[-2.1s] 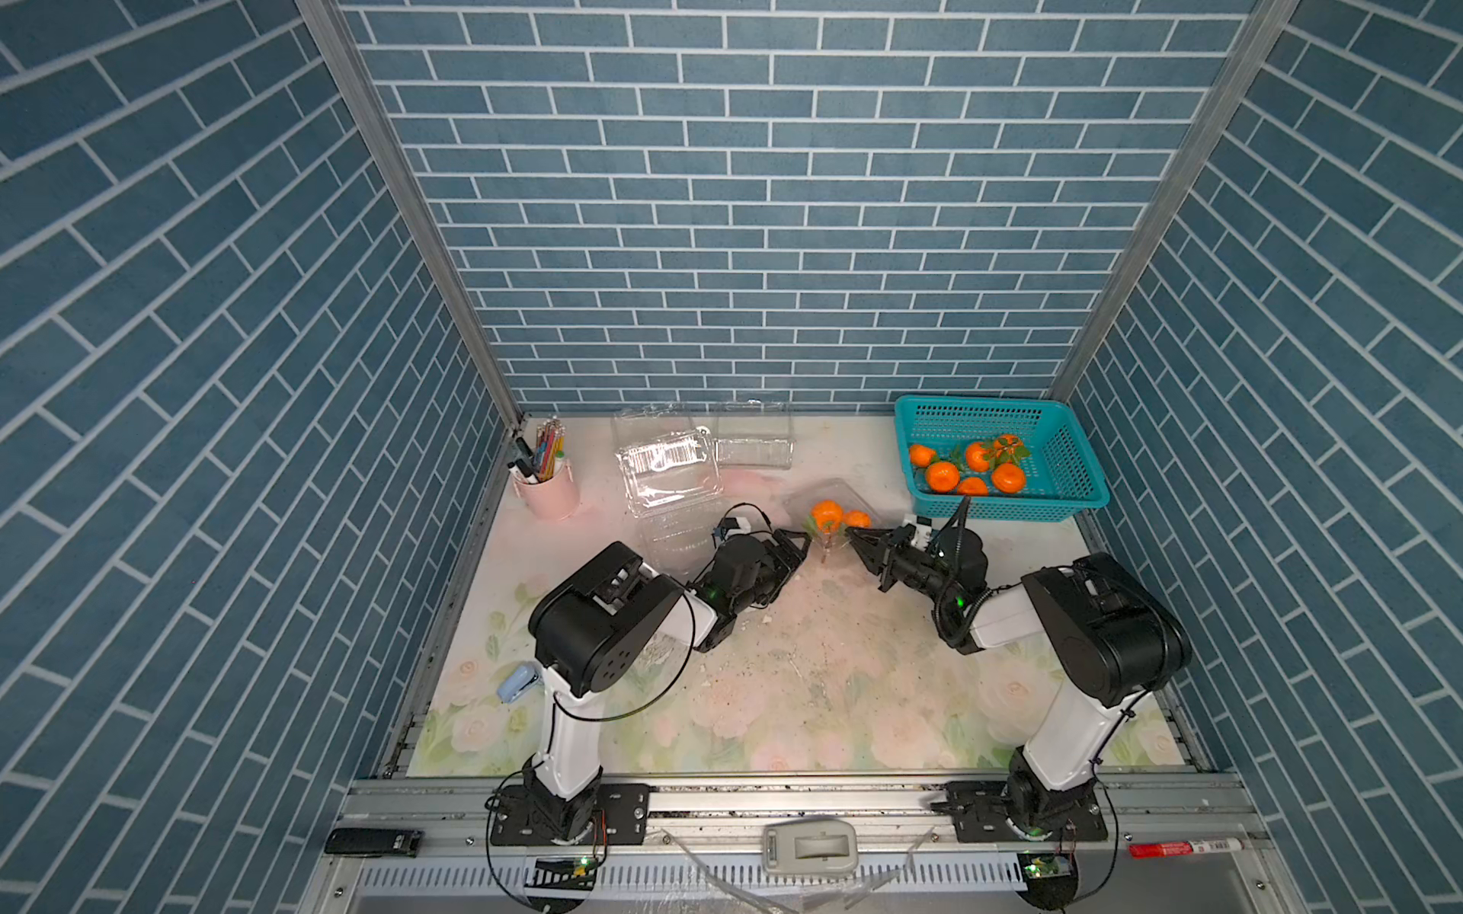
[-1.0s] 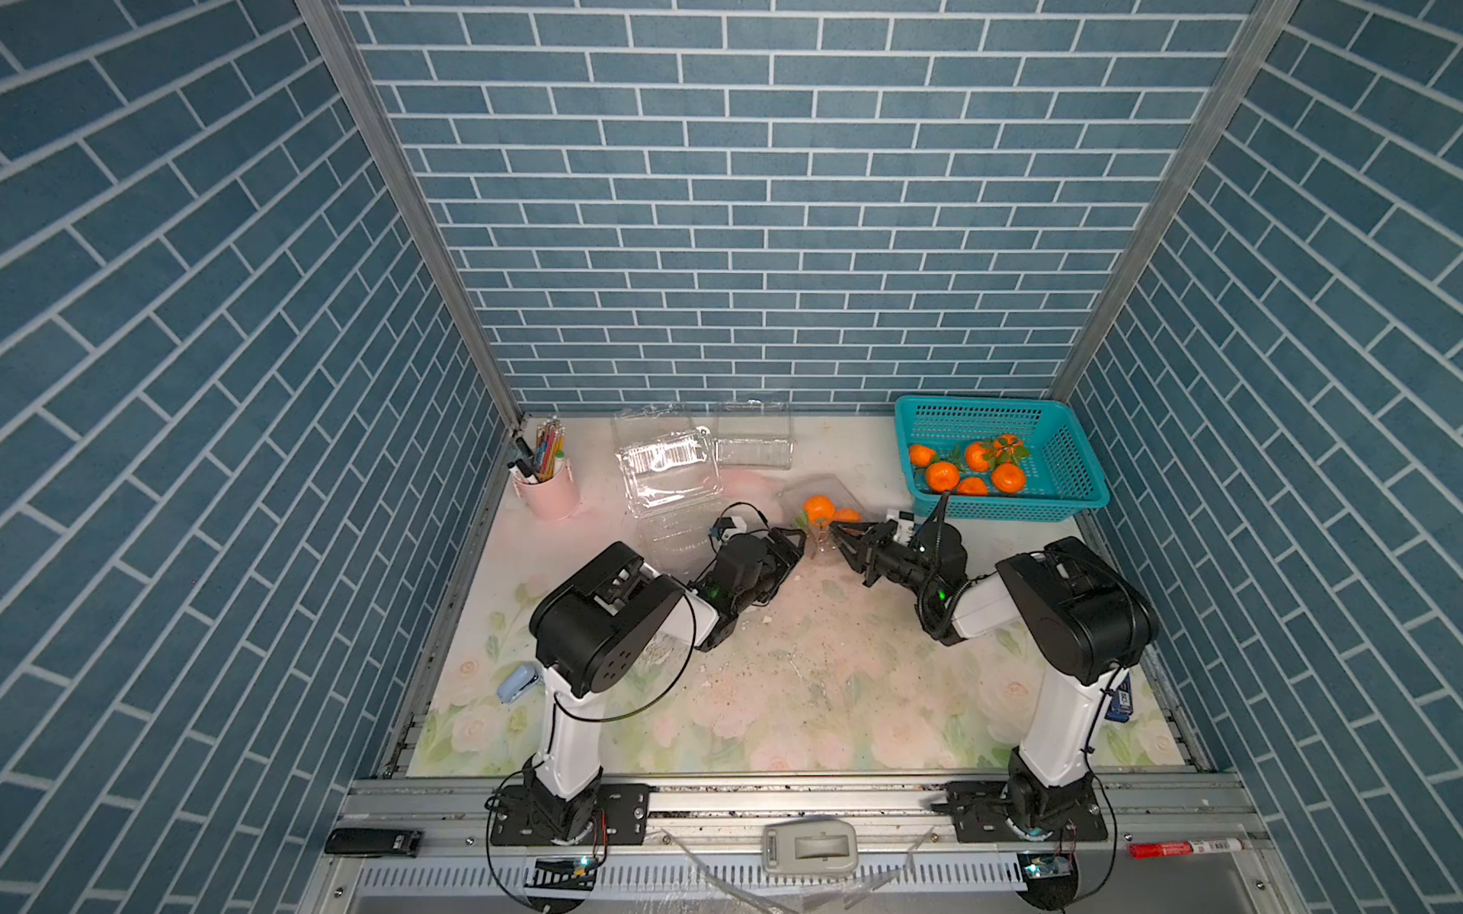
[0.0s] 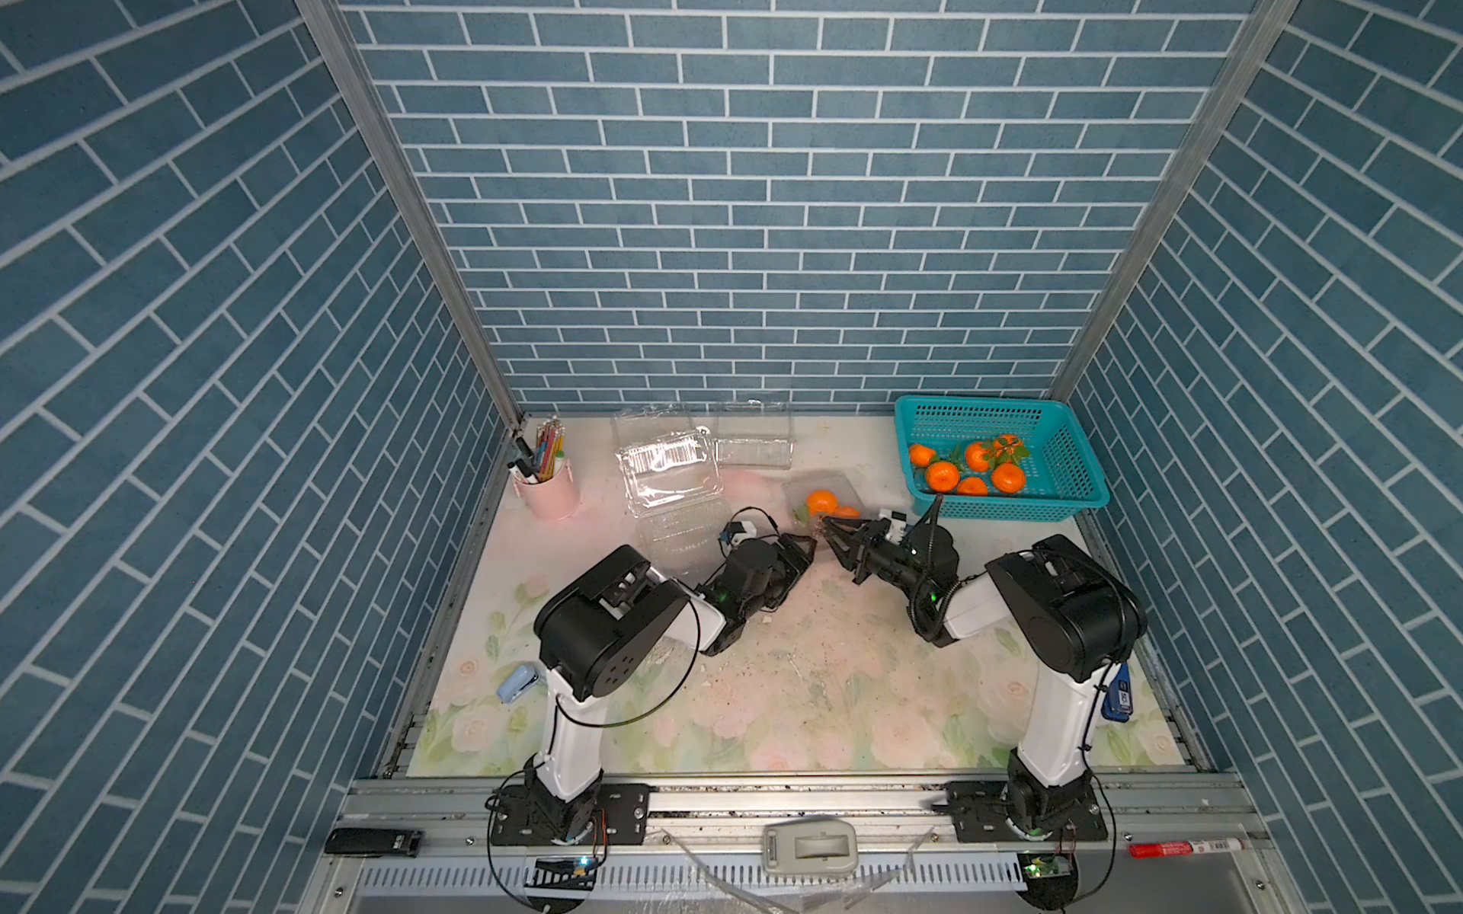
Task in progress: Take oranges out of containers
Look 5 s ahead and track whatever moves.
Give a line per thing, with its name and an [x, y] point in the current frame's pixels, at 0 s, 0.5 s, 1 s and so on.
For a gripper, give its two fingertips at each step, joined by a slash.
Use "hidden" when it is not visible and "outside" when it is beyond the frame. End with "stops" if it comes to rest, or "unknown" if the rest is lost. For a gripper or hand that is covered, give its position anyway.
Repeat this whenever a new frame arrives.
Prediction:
pair of oranges on a leafy stem: [832, 510] [822, 514] [809, 511] [800, 505] [800, 505] [800, 505] [800, 505] [800, 505] [800, 507] [809, 536] [810, 551]
clear plastic clamshell container: [825, 507] [816, 509] [805, 504] [798, 494] [802, 487] [807, 484] [807, 485] [811, 486] [812, 489] [822, 517] [821, 524]
robot's left gripper: [795, 567]/[814, 540] [807, 583]/[828, 557] [803, 585]/[824, 559] [801, 588]/[822, 561] [790, 592]/[816, 565] [769, 599]/[808, 569] [750, 587]/[796, 561] [754, 489]/[802, 468] [752, 504]/[801, 491] [747, 514]/[793, 497] [744, 508]/[788, 487]
robot's right gripper: [825, 520]/[822, 529] [819, 511]/[816, 521] [821, 506]/[818, 516] [826, 480]/[821, 490] [847, 461]/[838, 486] [857, 465]/[857, 494] [863, 480]/[877, 506] [845, 532]/[874, 549] [835, 537]/[858, 547] [849, 556]/[863, 559] [870, 566]/[873, 566]

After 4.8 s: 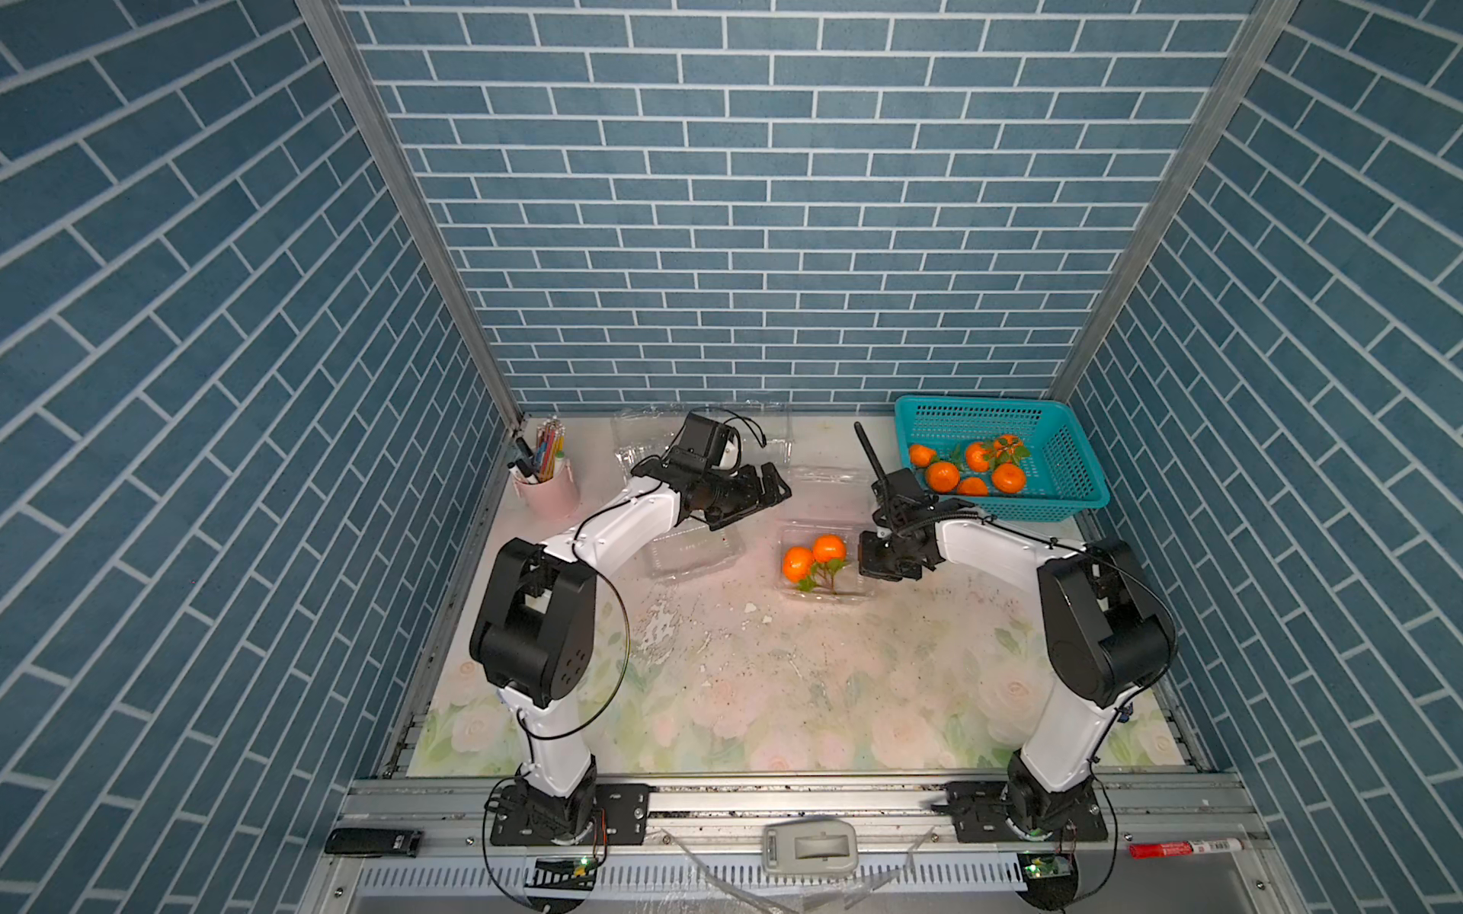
pair of oranges on a leafy stem: [812, 560] [808, 533] [805, 507] [786, 516] [767, 527] stops
clear plastic clamshell container: [823, 535] [817, 503] [812, 471] [791, 477] [770, 486] stops
robot's left gripper: [746, 511]/[790, 492] [736, 488]/[777, 466] [723, 478]/[760, 452] [724, 477]/[759, 449] [723, 475]/[757, 446] [723, 477]/[757, 447] [724, 476]/[757, 447] [724, 476]/[757, 447] [718, 506]/[748, 470] stops
robot's right gripper: [865, 569]/[869, 570] [883, 541]/[885, 541] [861, 501]/[863, 501] [837, 511]/[839, 510] [818, 515]/[821, 515] [805, 516]/[807, 516] [801, 523]/[810, 524] [798, 508]/[828, 508] [761, 503]/[798, 503] [754, 517]/[792, 516] [758, 518]/[785, 519]

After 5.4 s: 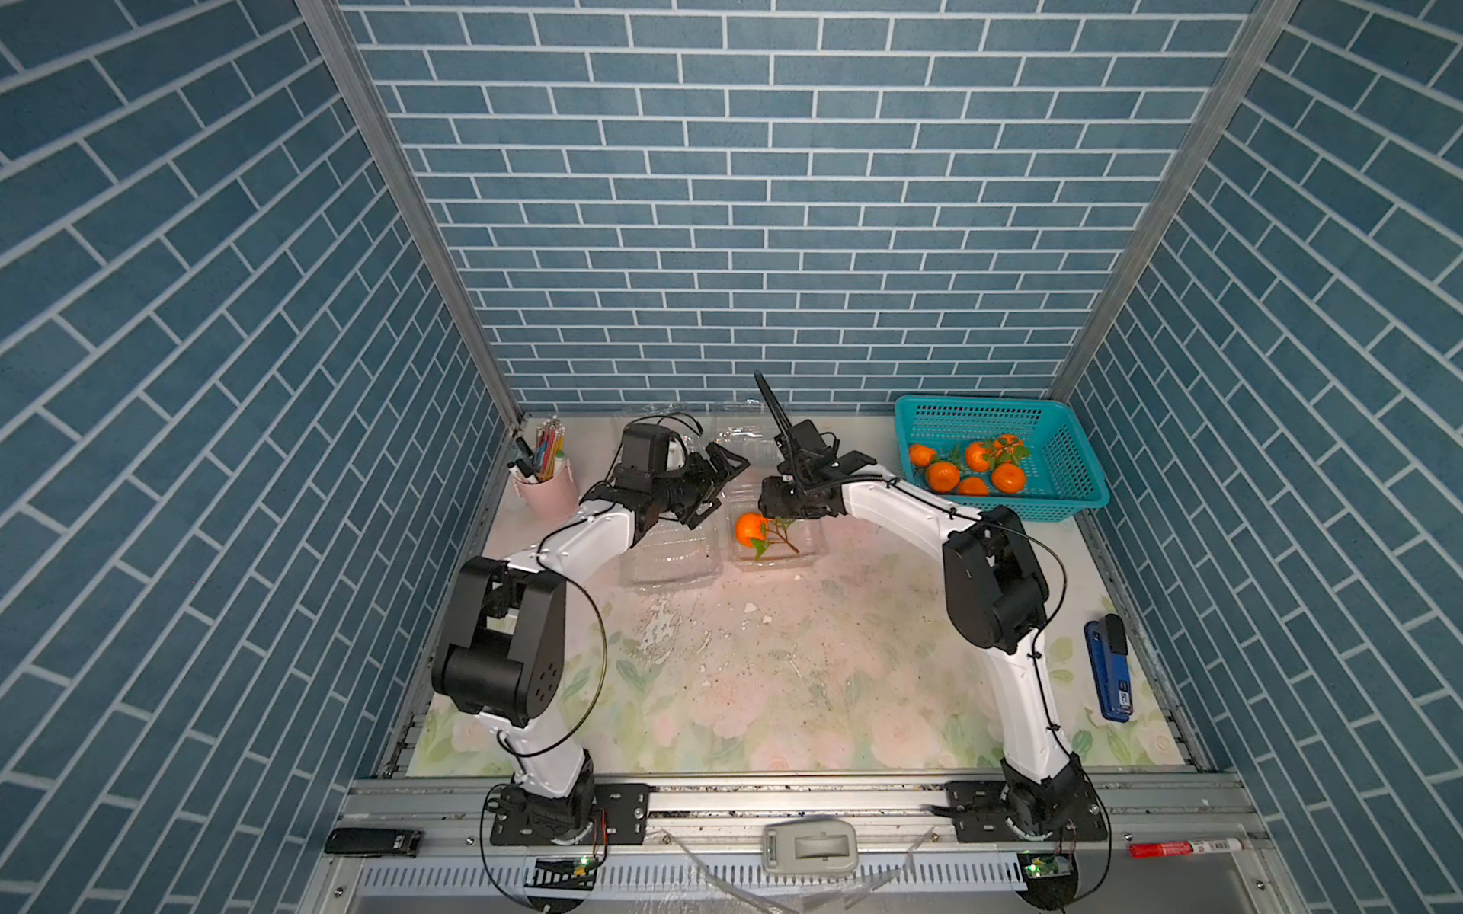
pair of oranges on a leafy stem: [764, 521] [798, 478] [882, 464] [967, 450] stops
robot's left gripper: [720, 500]/[747, 463] [736, 477]/[763, 446] [874, 449]/[916, 441] [895, 494]/[938, 484] [894, 494]/[938, 484] [854, 479]/[904, 479] [535, 516]/[591, 485] [493, 586]/[546, 557] [544, 546]/[601, 534] [561, 546]/[618, 542] [557, 542]/[615, 537]
robot's right gripper: [760, 505]/[787, 506] [798, 458]/[825, 462] [937, 421]/[961, 437] [982, 434]/[1000, 454] [978, 432]/[1002, 460] [976, 425]/[1014, 454] [961, 485]/[1013, 500] [982, 520]/[1039, 534] [984, 539]/[1043, 550] stops

